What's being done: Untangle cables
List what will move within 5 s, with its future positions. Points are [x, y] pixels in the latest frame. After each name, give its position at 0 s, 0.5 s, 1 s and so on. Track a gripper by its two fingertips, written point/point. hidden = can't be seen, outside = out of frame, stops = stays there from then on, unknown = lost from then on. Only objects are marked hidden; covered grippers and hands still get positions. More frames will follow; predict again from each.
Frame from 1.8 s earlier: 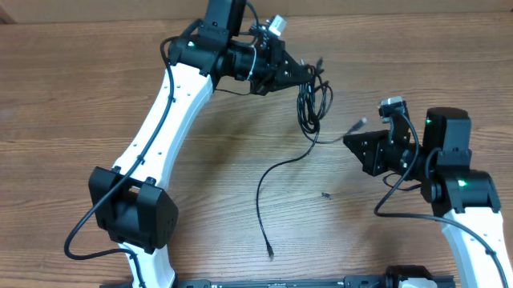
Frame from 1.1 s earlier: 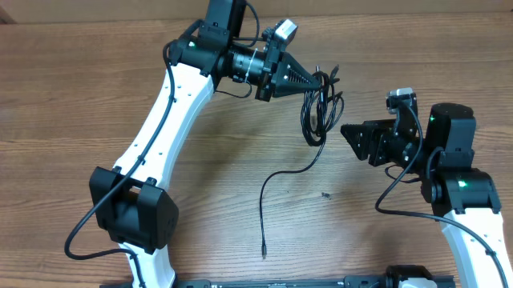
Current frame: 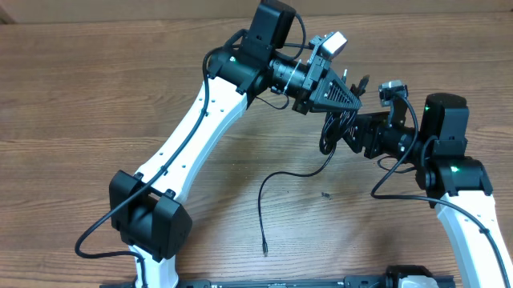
tangled black cable bundle: [333, 138] [336, 137] [331, 129] [327, 122] [333, 127] [343, 138] [347, 144] [345, 149] [346, 141] [349, 137] [352, 133]
robot's left gripper: [360, 106]/[360, 106] [360, 106]/[360, 106] [352, 99]/[352, 98] [333, 83]/[333, 83] [347, 95]/[347, 95] [364, 112]/[365, 112] [337, 98]/[350, 83] [306, 98]/[324, 84] [301, 110]/[318, 103] [333, 120]/[343, 115] [337, 120]/[343, 113]
robot's right gripper: [334, 123]/[348, 119] [339, 121]/[340, 120] [342, 127]/[342, 127] [347, 139]/[356, 136] [340, 135]/[365, 125] [346, 127]/[350, 126] [355, 132]/[357, 131] [358, 132]/[360, 131] [362, 121]/[363, 120] [363, 118]/[365, 116] [365, 110]/[366, 109]

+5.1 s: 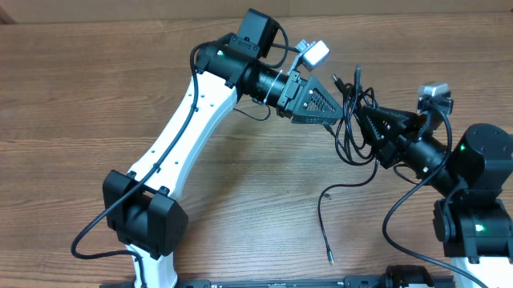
tangled black cable bundle: [352, 133] [349, 131] [349, 130] [348, 130] [345, 130] [345, 133] [346, 137] [345, 140] [342, 144] [340, 146] [336, 145]
robot's left gripper: [338, 119]/[344, 113] [335, 118]/[345, 113] [345, 118]/[353, 115] [351, 118]/[351, 118] [334, 122]/[334, 122] [300, 130]/[301, 130] [274, 134]/[313, 135] [260, 110]/[293, 114] [292, 101]/[320, 119] [304, 105]/[327, 122] [324, 118]/[324, 119]
robot's right gripper: [364, 110]/[365, 109] [360, 111]/[361, 110] [359, 111]/[361, 111] [359, 111]/[360, 110] [359, 111]/[360, 110] [357, 112]/[358, 111] [360, 116]/[362, 115] [362, 116]/[363, 115] [358, 119]/[359, 118] [354, 123]/[355, 122] [353, 124]/[354, 123]

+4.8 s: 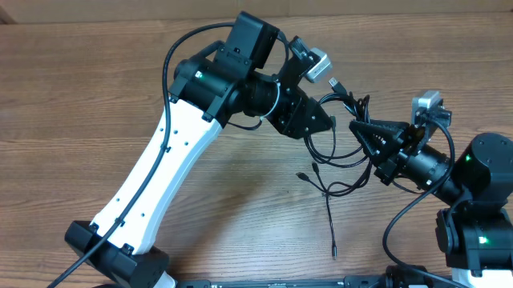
tangled black cable bundle: [338, 147] [332, 141] [327, 135] [326, 131] [333, 132] [340, 142] [337, 143] [329, 138] [318, 132] [335, 145] [345, 148]
robot's left gripper: [319, 114]/[329, 123] [324, 118]/[324, 118] [324, 117]/[324, 117] [329, 107]/[329, 107] [333, 107]/[333, 107] [351, 118]/[351, 118] [354, 121]/[354, 121] [332, 102]/[332, 102] [322, 101]/[322, 101] [340, 113]/[341, 113] [364, 126]/[364, 126]
robot's right gripper: [353, 124]/[354, 123] [347, 128]/[363, 116] [366, 117]/[390, 113] [369, 120]/[392, 116] [355, 122]/[375, 111] [353, 122]/[373, 110] [358, 120]/[367, 115] [350, 136]/[356, 132] [347, 139]/[355, 133] [350, 129]/[376, 115] [351, 125]/[373, 112]

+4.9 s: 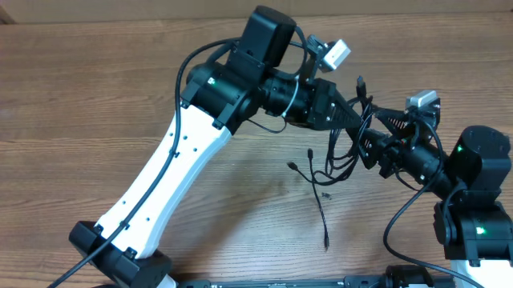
tangled black cable bundle: [344, 146] [348, 156] [323, 134] [322, 136] [325, 141] [334, 150] [342, 158] [344, 166] [340, 167] [337, 172] [334, 172]
robot's left gripper: [360, 123]/[361, 123] [365, 128]/[366, 128] [329, 94]/[329, 94] [326, 99]/[326, 99] [338, 108]/[338, 108] [341, 112]/[341, 112] [368, 141]/[368, 141] [343, 116]/[343, 115] [327, 103]/[327, 103] [289, 74]/[292, 73] [295, 103]/[297, 103]
robot's right gripper: [349, 126]/[374, 112] [357, 129]/[362, 126] [349, 138]/[352, 136] [350, 136]/[358, 131] [346, 134]/[365, 121] [346, 131]/[364, 117] [349, 122]/[359, 115] [351, 133]/[353, 131] [348, 139]/[350, 138] [341, 149]/[342, 148] [341, 149]/[342, 148]

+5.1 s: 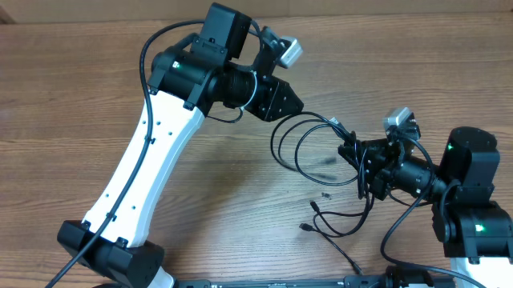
tangled black cable bundle: [333, 171] [335, 170] [338, 172] [341, 175] [342, 176] [339, 176] [336, 173] [332, 164] [328, 155] [328, 149] [329, 148]
robot's left gripper: [300, 106]/[302, 107] [307, 95]/[311, 107] [321, 125]/[320, 134] [321, 107]/[318, 154] [321, 92]/[319, 141] [323, 95]/[320, 142] [320, 122]/[320, 123] [320, 123]/[320, 123] [311, 114]/[312, 114] [315, 111]/[315, 111] [323, 118]/[324, 118]
robot's right gripper: [342, 149]/[343, 147] [345, 147]/[347, 146] [345, 146]/[347, 145] [345, 146]/[347, 144] [345, 145]/[346, 144] [343, 146]/[344, 145] [341, 148]/[344, 145] [335, 156]/[355, 138] [345, 150]/[368, 138] [352, 140]/[373, 130] [356, 137]/[374, 128]

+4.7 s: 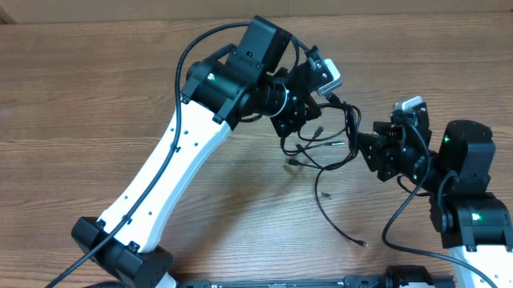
tangled black cable bundle: [329, 147] [327, 144] [319, 137] [319, 144] [329, 158] [328, 156] [331, 162] [336, 164] [341, 162] [347, 153] [354, 144]
robot's left gripper: [319, 114]/[319, 115] [318, 114]/[318, 114] [306, 108]/[306, 108] [314, 117]/[314, 117] [327, 126]/[327, 126] [323, 127]/[323, 127] [297, 127]/[297, 127] [311, 131]/[311, 131] [323, 130]/[323, 130] [335, 128]/[335, 128] [353, 111]/[353, 112]
robot's right gripper: [355, 134]/[372, 126] [361, 137]/[380, 130] [359, 133]/[379, 126] [347, 131]/[369, 117] [345, 131]/[365, 120] [353, 130]/[355, 129] [356, 129]/[357, 129] [356, 120]/[357, 120] [352, 120]/[352, 120] [347, 122]/[348, 122] [347, 123]/[349, 122]

